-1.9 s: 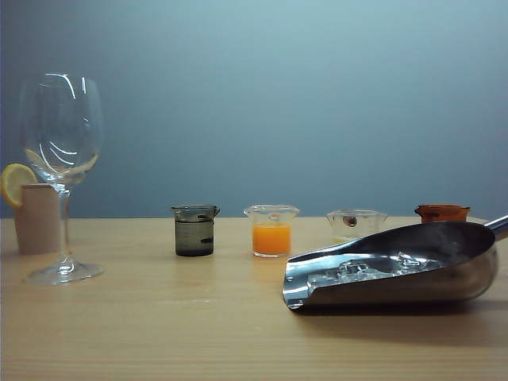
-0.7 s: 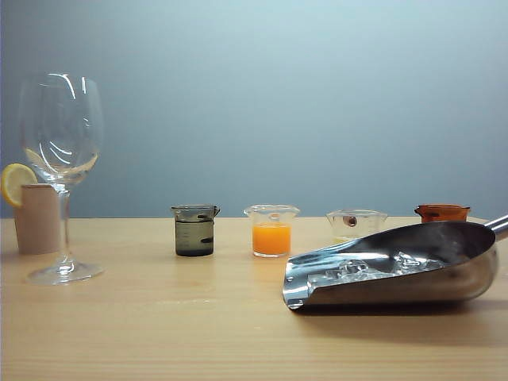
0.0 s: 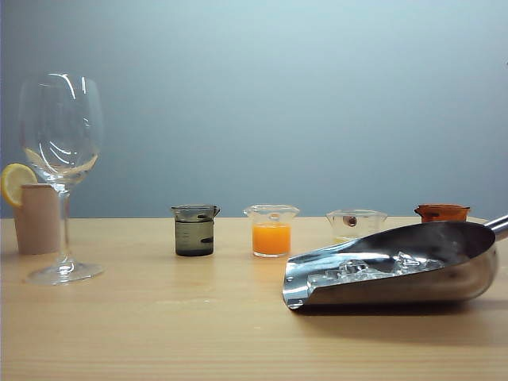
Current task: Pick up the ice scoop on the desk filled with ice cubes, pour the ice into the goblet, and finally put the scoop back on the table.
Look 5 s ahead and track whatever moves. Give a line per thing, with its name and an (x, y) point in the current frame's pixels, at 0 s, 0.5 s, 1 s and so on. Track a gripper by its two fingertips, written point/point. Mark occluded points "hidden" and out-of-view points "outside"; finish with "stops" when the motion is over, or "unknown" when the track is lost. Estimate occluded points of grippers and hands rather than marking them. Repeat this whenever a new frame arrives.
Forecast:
robot's right gripper: outside outside outside outside outside outside (503, 188)/outside (491, 188)/outside (495, 192)/outside (485, 195)/outside (495, 209)/outside

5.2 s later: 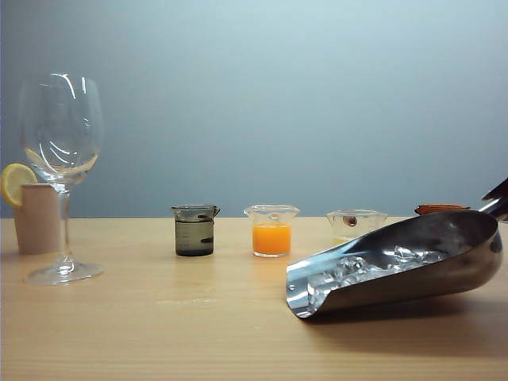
metal ice scoop: (405, 261) (407, 263) (407, 264) (404, 260) (396, 249) (386, 223) (373, 175) (357, 116) (336, 70) (303, 40) (267, 33)
clear ice cubes: (373, 271) (370, 275) (369, 275) (365, 271) (359, 260) hidden hidden hidden hidden hidden hidden
robot's right gripper: (498, 209)/(506, 222) (500, 211)/outside (501, 213)/outside (499, 210)/(506, 221) (495, 205)/(501, 217) (489, 197)/(495, 209) (476, 160)/(480, 172) (465, 120)/(467, 131) (428, 71)/(429, 82) (407, 53)/(408, 64) (356, 48)/(357, 57)

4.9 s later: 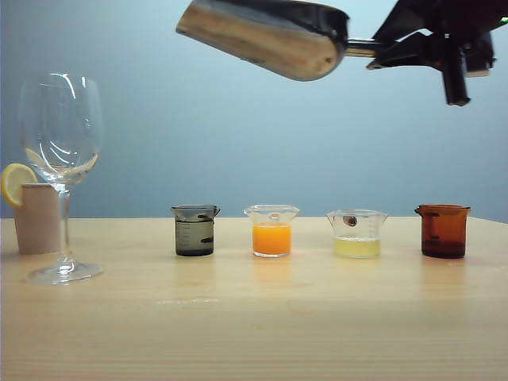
metal ice scoop: (275, 36) (246, 27) (204, 23) (181, 25) (169, 25) (159, 39) (156, 51) (156, 49) (155, 45) (160, 54) (161, 56)
robot's right gripper: (371, 55)/(372, 65) (339, 44)/(340, 54) (302, 43)/(303, 51) (278, 43)/(279, 52) (272, 32)/(273, 41) (251, 46)/(253, 55) (257, 49)/(260, 57) (255, 48)/(258, 56) (253, 40)/(256, 49) stops

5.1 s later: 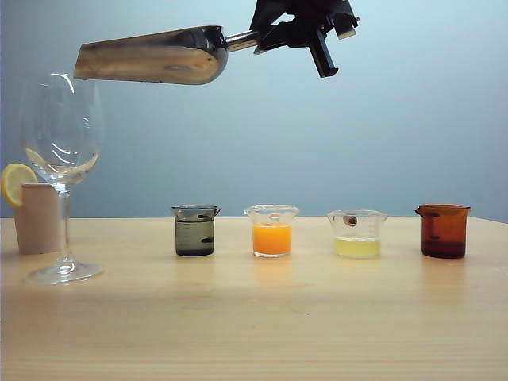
metal ice scoop: (161, 56) (161, 58) (159, 57) (159, 58) (159, 59) (161, 46) (164, 51) (167, 52) (167, 53) (167, 52) (166, 48)
clear ice cubes: hidden hidden hidden hidden (100, 83) (99, 76) (96, 83) (84, 95) (69, 122) (60, 142) (60, 146)
robot's right gripper: (254, 41)/(258, 50) (254, 41)/(257, 50) (252, 40)/(256, 49) (252, 40)/(256, 49) (252, 40)/(256, 49) (252, 27)/(255, 36) (253, 30)/(256, 39) (254, 28)/(258, 37) stops

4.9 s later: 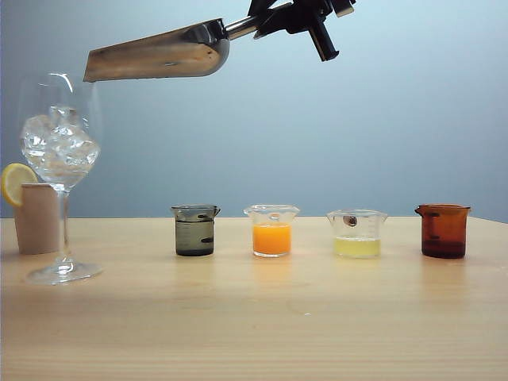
metal ice scoop: (167, 51) (160, 26) (223, 2) (281, 16) (345, 55) (423, 110) (497, 152) (506, 191) (506, 212) (506, 229) (506, 236)
robot's right gripper: (254, 26)/(258, 34) (254, 13)/(257, 22) outside outside/(375, 6) (433, 31)/(440, 40) outside outside outside stops

